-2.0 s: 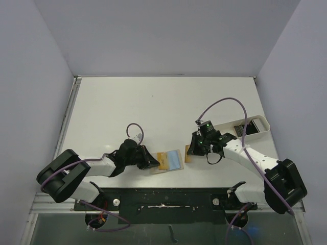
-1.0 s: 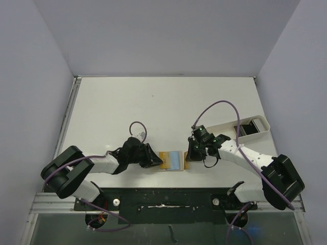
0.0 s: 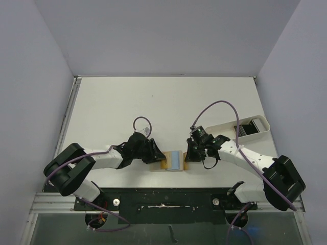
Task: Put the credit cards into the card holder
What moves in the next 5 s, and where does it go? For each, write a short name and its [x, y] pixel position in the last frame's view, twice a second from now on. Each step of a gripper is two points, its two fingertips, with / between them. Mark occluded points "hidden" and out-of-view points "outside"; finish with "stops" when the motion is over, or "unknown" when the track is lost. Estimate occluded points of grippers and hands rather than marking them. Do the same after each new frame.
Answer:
gold credit card: [166, 160] [166, 160] [167, 160] [169, 161] [171, 161] [174, 162] [175, 162] [177, 163] stops
gold credit card: [186, 161] [186, 157] [186, 156] [185, 157] [184, 157] [183, 158] [184, 158] [185, 152] [177, 152] stops
robot's left gripper: [161, 159]/[165, 158] [159, 159]/[164, 157] [159, 159]/[164, 157] [164, 158]/[168, 156] [167, 160]/[171, 158] [169, 159]/[173, 157] [170, 159]/[174, 157] [168, 156]/[173, 154] [166, 155]/[170, 154] [171, 156]/[172, 156] [170, 156]/[170, 156]
robot's right gripper: [186, 161]/[186, 161] [187, 156]/[187, 156] [186, 156]/[186, 156] [185, 156]/[185, 156] [184, 156]/[184, 156] [184, 157]/[184, 157] [184, 157]/[184, 157] [186, 151]/[186, 151] [177, 152]/[177, 152] [176, 150]/[176, 150] [176, 149]/[178, 149]

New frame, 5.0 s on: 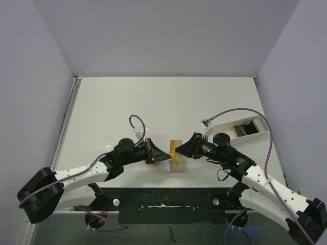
gold credit card: [176, 150] [177, 151] [178, 155] [175, 157] [173, 159] [172, 160] [173, 161] stops
robot's left gripper: [170, 156]/[170, 156] [169, 157]/[169, 156] [155, 159]/[160, 157] [150, 164]/[156, 163] [150, 165]/[155, 163] [151, 165]/[155, 164] [151, 165]/[155, 164] [151, 165]/[155, 164] [152, 165]/[156, 164] [152, 163]/[161, 162] [150, 162]/[159, 161]
robot's right gripper: [176, 149]/[178, 149] [181, 149]/[181, 149] [181, 153]/[181, 153] [177, 154]/[177, 154] [175, 157]/[175, 157] [175, 157]/[175, 157] [175, 158]/[175, 158] [176, 159]/[176, 159] stops

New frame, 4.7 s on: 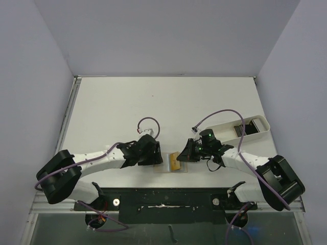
robot's left gripper: [151, 162]/[162, 161] [151, 162]/[156, 162] [151, 165]/[151, 165] [152, 164]/[152, 164] stops

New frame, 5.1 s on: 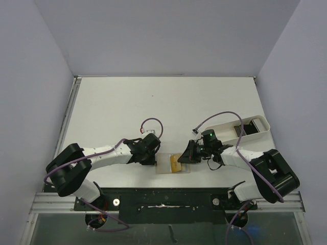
gold credit card: [176, 163] [174, 162] [173, 162] [173, 162] [173, 163] [173, 163] [173, 163] [173, 163] [173, 163] [172, 163] [169, 164]
robot's left gripper: [153, 163]/[154, 163] [154, 163]/[154, 163] [154, 163]/[155, 163] [156, 163]/[156, 163] [157, 163]/[157, 163] [151, 164]/[157, 163] [152, 169]/[156, 168] [157, 170]/[157, 170] stops
robot's right gripper: [178, 161]/[178, 161] [175, 159]/[175, 159] [175, 160]/[175, 160] [175, 160]/[175, 160] [176, 161]/[176, 161] [176, 161]/[176, 161] [175, 161]/[176, 162] [176, 160]/[176, 160] [175, 162]/[176, 162] [175, 159]/[180, 161] [168, 160]/[173, 161]

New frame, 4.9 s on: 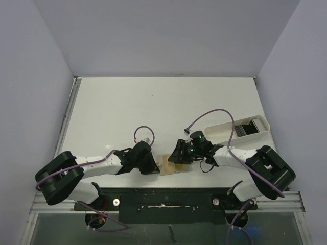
gold credit card: [181, 163] [181, 163] [181, 163] [181, 162] [180, 162] [179, 161] [177, 161] [176, 160] [175, 160] stops
robot's right gripper: [169, 160]/[173, 161] [166, 161]/[170, 162] [174, 158]/[181, 160] [180, 159]/[187, 161] [178, 159]/[185, 161] [177, 157]/[183, 159] [174, 156]/[180, 158] [173, 156]/[178, 158] [174, 156]/[176, 157] stops

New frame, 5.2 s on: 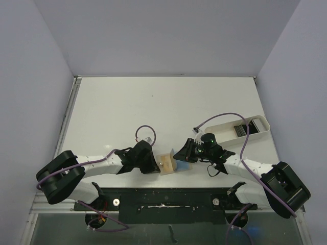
robot's left gripper: [160, 171]/[160, 171] [160, 171]/[160, 171] [160, 171]/[160, 171] [160, 170]/[160, 170] [156, 166]/[158, 166] [154, 157]/[165, 156] [147, 156]/[159, 159] [145, 156]/[156, 159] stops
robot's right gripper: [174, 157]/[174, 157] [174, 157]/[174, 157] [175, 160]/[175, 160] [183, 157]/[186, 158] [187, 145]/[194, 146] [220, 119]/[229, 120] [243, 120]/[253, 120] [246, 124]/[255, 123] [252, 126]/[259, 124] [255, 124]/[258, 124] [256, 124]/[256, 124]

